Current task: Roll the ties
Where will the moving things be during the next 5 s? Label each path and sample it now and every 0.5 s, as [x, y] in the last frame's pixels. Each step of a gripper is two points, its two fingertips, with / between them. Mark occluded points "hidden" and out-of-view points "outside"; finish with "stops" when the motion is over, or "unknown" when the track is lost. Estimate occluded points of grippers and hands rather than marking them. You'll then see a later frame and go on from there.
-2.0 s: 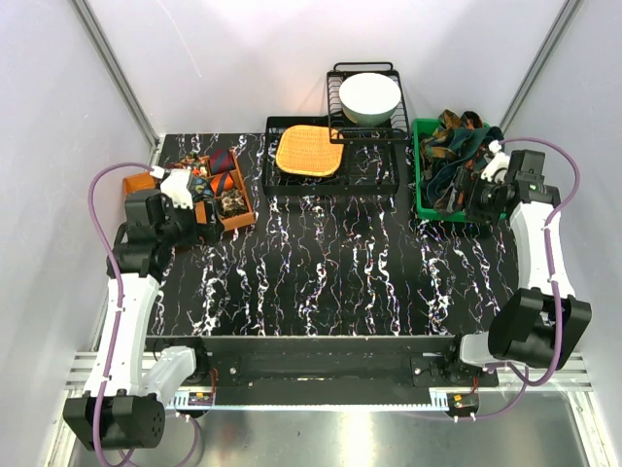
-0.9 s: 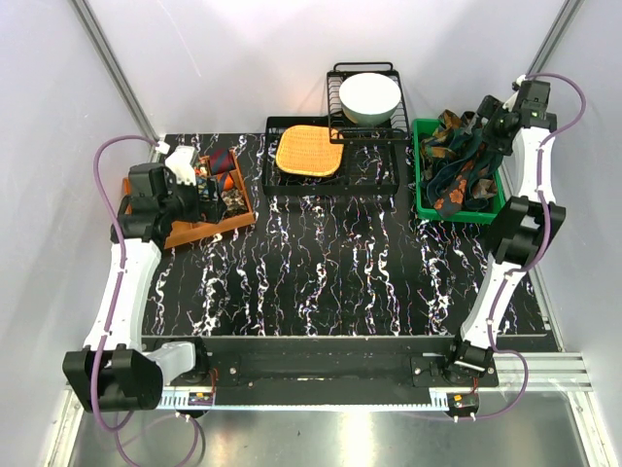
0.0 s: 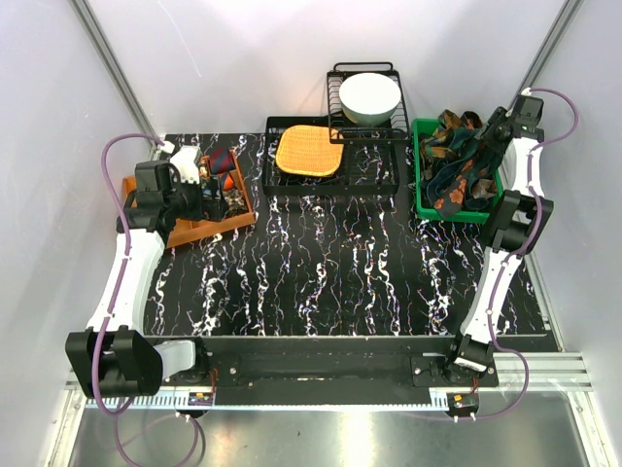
dark teal tie: [457, 165] [459, 163] [474, 158] [524, 149] [570, 155] [512, 205] [415, 253] [420, 254] [426, 257] stops
left gripper: [220, 222]/[224, 201] [221, 222]/[224, 201] [218, 221]/[222, 201] [213, 223]/[218, 203] [208, 227]/[214, 206] [207, 230]/[213, 209] [210, 238]/[218, 219] [216, 250]/[227, 233] [218, 248]/[230, 231] [219, 244]/[232, 228] [220, 242]/[233, 226]
right gripper: [480, 144]/[484, 130] [481, 141]/[484, 132] [498, 122]/[500, 114] [549, 106]/[551, 97] [574, 116]/[575, 104] [497, 197]/[494, 185] [436, 295]/[423, 283] [429, 281]/[409, 260] [412, 219]/[403, 203] [420, 203]/[411, 188] [423, 195]/[415, 184]

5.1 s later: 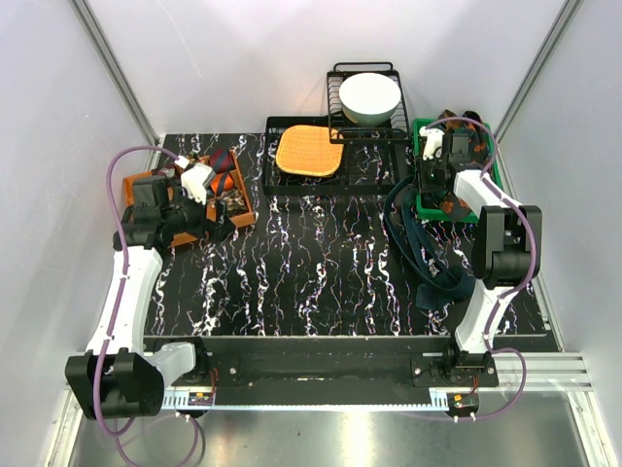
dark teal tie: [426, 257] [424, 253] [411, 275] [388, 281] [384, 282] [384, 282] [382, 277] [386, 270] [408, 259] [407, 259] [399, 263]
left gripper: [221, 242]/[233, 226] [221, 242]/[233, 226] [214, 242]/[228, 223] [231, 262]/[246, 244] [261, 282]/[281, 272] [266, 284]/[288, 277] [266, 278]/[282, 274] [266, 272]/[276, 271] [265, 270]/[279, 264] [280, 256]/[299, 247] [273, 268]/[294, 263]
right gripper: [423, 195]/[415, 184] [426, 184]/[420, 175] [374, 226]/[366, 218] [414, 233]/[400, 214] [435, 252]/[420, 231] [433, 256]/[415, 233] [439, 252]/[425, 235] [452, 250]/[442, 238] [476, 257]/[465, 237] [465, 247]/[452, 223] [464, 243]/[449, 220]

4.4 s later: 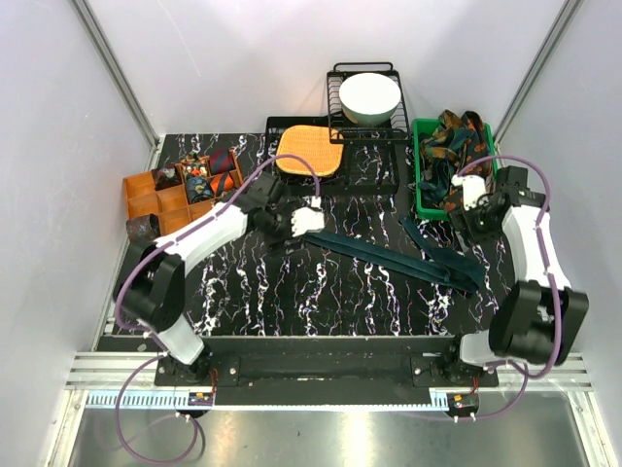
dark teal tie: [408, 259] [401, 263] [393, 266] [391, 268] [391, 268] [393, 268] [398, 270] stops
left gripper: [281, 254]/[299, 244] [275, 266]/[295, 260] [268, 279]/[291, 276] [266, 281]/[289, 279] [267, 277]/[289, 275] [267, 277]/[288, 275] [265, 273]/[284, 271] stops
right gripper: [466, 247]/[453, 224] [464, 244]/[450, 220] [462, 240]/[447, 217] [429, 246]/[409, 224] [407, 249]/[388, 228] [423, 248]/[412, 237] [482, 251]/[468, 233] [444, 221]/[434, 202] [405, 225]/[395, 209] [398, 225]/[387, 211] [406, 226]/[399, 220]

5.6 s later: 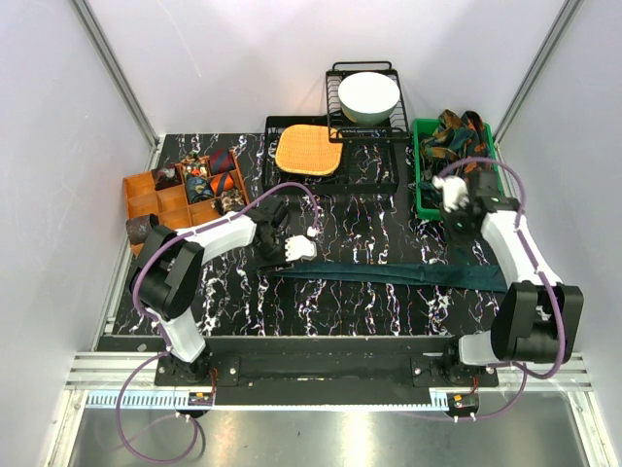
dark teal tie: [405, 273] [406, 274] [406, 275] [403, 275] [401, 276] [397, 275] [393, 276] stops
left gripper: [263, 272]/[282, 270] [255, 275]/[274, 271] [251, 275]/[271, 271] [260, 272]/[279, 270] [266, 272]/[279, 272] [255, 268]/[266, 269] [243, 271]/[258, 271] [243, 271]/[264, 267] [249, 270]/[271, 266] stops
right gripper: [457, 250]/[449, 242] [500, 268]/[488, 251] [516, 267]/[507, 248] [509, 273]/[498, 262] [506, 275]/[496, 268] [507, 275]/[497, 269] [509, 276]/[498, 267] [502, 280]/[484, 263] [475, 295]/[445, 279] [471, 293]/[441, 280] [472, 287]/[441, 276]

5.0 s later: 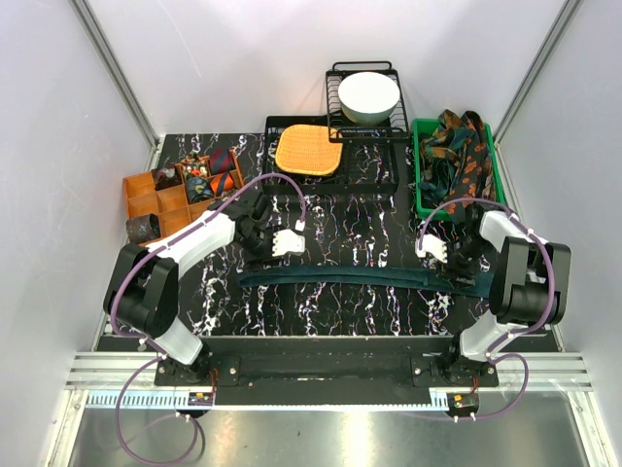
dark teal tie: [392, 277] [392, 277] [392, 277] [394, 277] [404, 278] [420, 279] [438, 279] stops
left gripper: [249, 269]/[271, 265] [249, 269]/[271, 265] [230, 247]/[244, 232] [241, 233]/[259, 216] [238, 240]/[256, 222] [235, 247]/[255, 229] [236, 260]/[256, 243] [262, 272]/[280, 263] [267, 269]/[288, 261] stops
right gripper: [471, 287]/[441, 276] [474, 286]/[442, 276] [441, 284]/[411, 272] [437, 284]/[411, 271] [451, 286]/[424, 275] [469, 290]/[440, 279] [489, 293]/[462, 285] [485, 288]/[454, 280] [429, 282]/[398, 275] [416, 284]/[387, 276] [415, 281]/[390, 276]

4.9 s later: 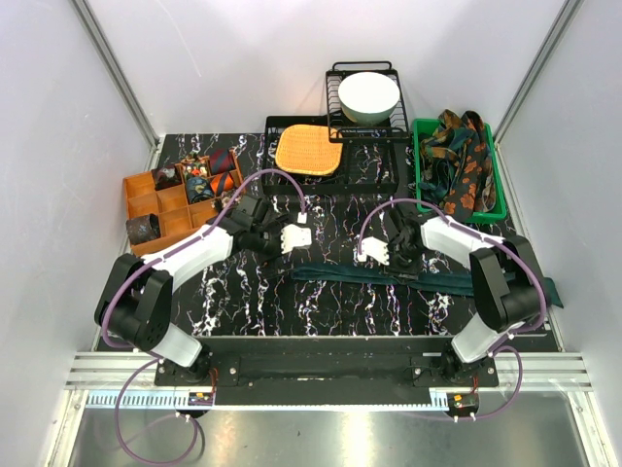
dark teal tie: [436, 281] [438, 285] [438, 286] [438, 286] [438, 285] [440, 284] [443, 283] [444, 281] [445, 281] [448, 282] [452, 284]
left gripper: [266, 267]/[287, 259] [269, 273]/[289, 266] [280, 280]/[299, 277] [293, 278]/[311, 280] [294, 280]/[312, 285] [286, 284]/[310, 287] [284, 285]/[309, 286] [288, 283]/[314, 281] stops
right gripper: [414, 279]/[390, 273] [422, 290]/[393, 287] [427, 294]/[397, 291] [429, 295]/[399, 292] [431, 293]/[401, 290] [434, 293]/[408, 292] [451, 293]/[424, 293] [449, 290]/[420, 286] [432, 284]/[405, 278] [440, 284]/[413, 278] [455, 290]/[426, 285]

